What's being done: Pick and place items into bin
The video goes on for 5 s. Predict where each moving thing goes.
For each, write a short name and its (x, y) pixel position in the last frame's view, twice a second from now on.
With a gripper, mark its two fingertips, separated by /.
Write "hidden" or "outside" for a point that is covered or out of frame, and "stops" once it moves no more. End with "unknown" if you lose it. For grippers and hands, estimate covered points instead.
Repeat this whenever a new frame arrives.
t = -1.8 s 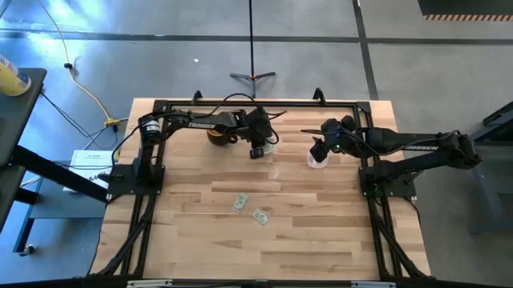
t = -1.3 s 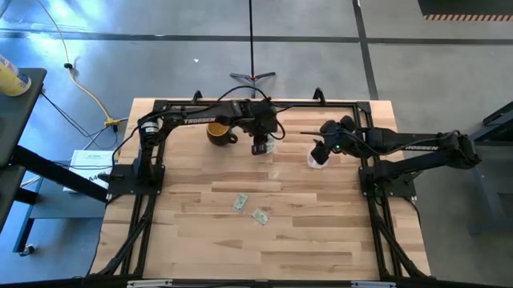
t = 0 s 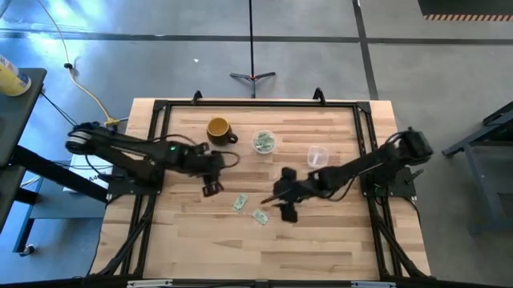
small green packet: (261, 217) hidden hidden hidden hidden hidden hidden hidden hidden hidden (264, 139)
robot's left gripper: (220, 166)/(222, 174) (206, 173)/(207, 181) (202, 171)/(203, 180) (202, 169)/(203, 178) (203, 168)/(204, 176) (202, 167)/(204, 175) (203, 167)/(205, 175) (204, 166)/(206, 174) (204, 165)/(206, 173) (205, 168)/(207, 176) (225, 181)/(226, 189)
robot's right gripper: (274, 205)/(274, 192) (257, 221)/(261, 208) (260, 216)/(264, 206) (262, 198)/(263, 197) (263, 162)/(263, 161) (273, 132)/(273, 132) (272, 134)/(272, 134) (267, 140)/(267, 140) (261, 143)/(262, 142) (260, 150)/(263, 140) (290, 164)/(296, 154)

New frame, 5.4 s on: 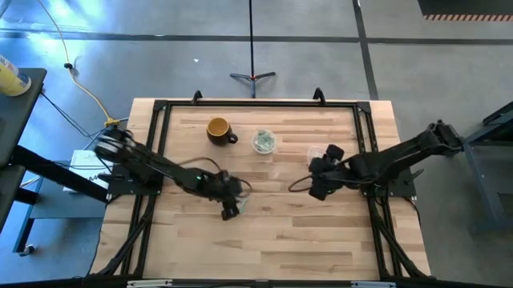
small green packet: (240, 202) hidden hidden hidden hidden hidden hidden hidden hidden (265, 142) (265, 142)
robot's left gripper: (239, 193)/(240, 201) (238, 189)/(246, 203) (239, 194)/(242, 200) (258, 179)/(259, 181) (266, 130)/(267, 132) (266, 137)/(268, 141) (266, 133)/(270, 143) (266, 160)/(266, 172) (229, 156)/(226, 167) (206, 152)/(205, 162) (207, 158)/(207, 166)
robot's right gripper: (309, 174)/(314, 164) (314, 172)/(318, 161) (316, 171)/(320, 160) (316, 170)/(320, 160) (319, 168)/(323, 159) (321, 169)/(325, 161) (319, 170)/(323, 162) (315, 163)/(317, 154) (349, 158)/(346, 151) (338, 157)/(338, 150) (323, 170)/(322, 163)

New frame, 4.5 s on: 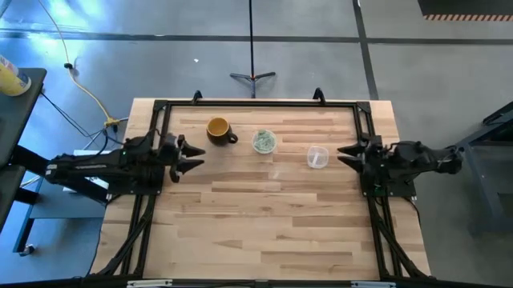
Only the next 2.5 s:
robot's left gripper: (206, 152)/(205, 162) (207, 158)/(207, 166) (207, 163)/(204, 175) stops
robot's right gripper: (338, 157)/(338, 150) (323, 170)/(322, 163) stops

